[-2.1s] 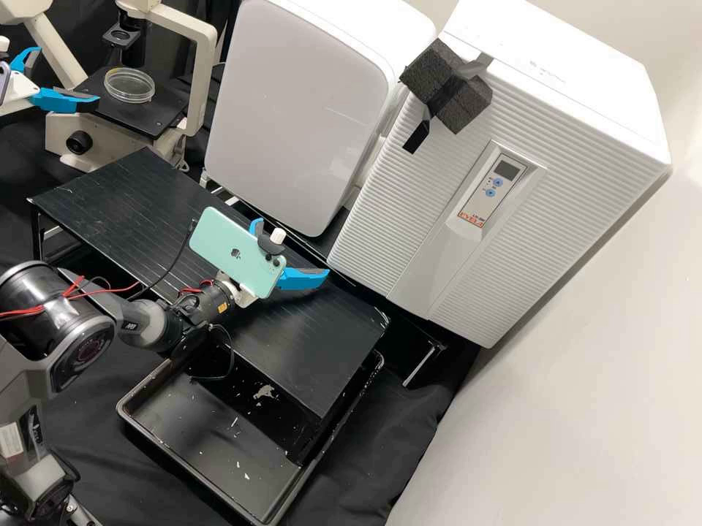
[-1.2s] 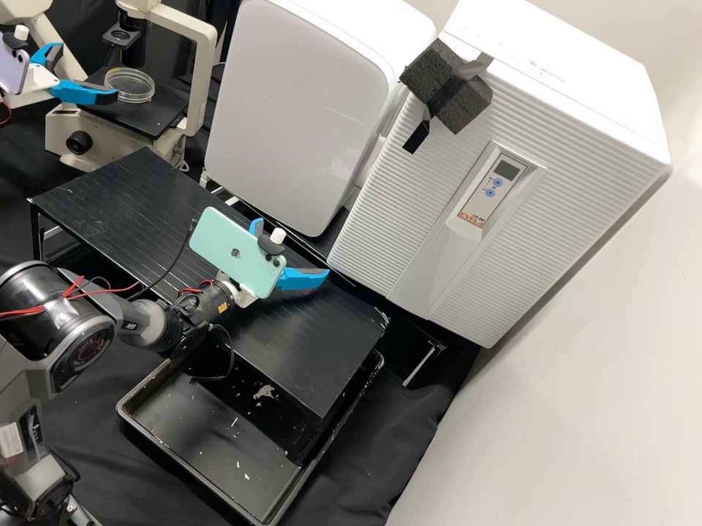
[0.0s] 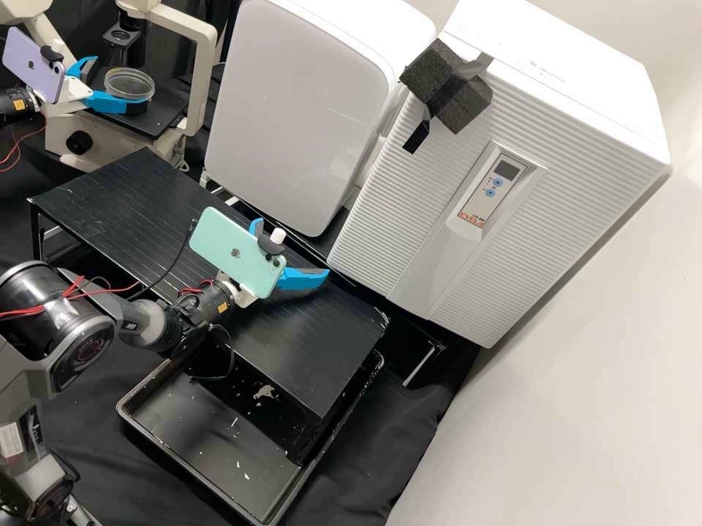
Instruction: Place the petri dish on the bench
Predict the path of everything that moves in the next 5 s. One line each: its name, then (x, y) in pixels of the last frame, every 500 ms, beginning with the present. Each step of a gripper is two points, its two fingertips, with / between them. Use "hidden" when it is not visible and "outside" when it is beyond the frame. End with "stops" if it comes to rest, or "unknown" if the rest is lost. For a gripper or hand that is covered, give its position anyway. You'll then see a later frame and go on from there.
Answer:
clear petri dish: (129, 84) (129, 84) (129, 83) (128, 80) (130, 81) (130, 91) (128, 99) stops
left gripper: (148, 101)/(98, 57) (147, 98)/(99, 57) (146, 95)/(100, 57) (142, 91)/(109, 60) (143, 92)/(111, 62) (140, 102)/(111, 72) (139, 111)/(110, 78) (143, 114)/(110, 78) (150, 117)/(110, 75) stops

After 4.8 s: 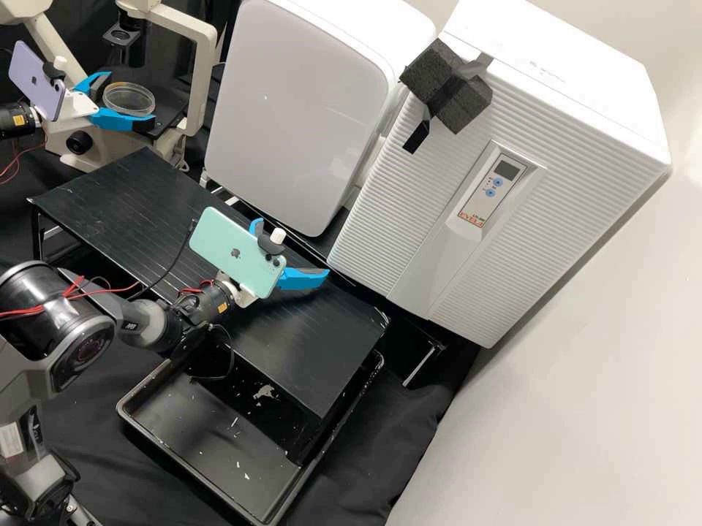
clear petri dish: (128, 100) (130, 100) (129, 100) (118, 105) (113, 102) (148, 156) (184, 202) (197, 237) (200, 237) stops
left gripper: (155, 117)/(112, 72) (154, 113)/(118, 76) (152, 112)/(118, 77) (141, 118)/(109, 81) (135, 115)/(104, 78) (160, 176)/(155, 126) (189, 222)/(199, 175) (201, 258)/(214, 213) (203, 258)/(218, 212) (202, 261)/(219, 209) (161, 252)/(175, 188)

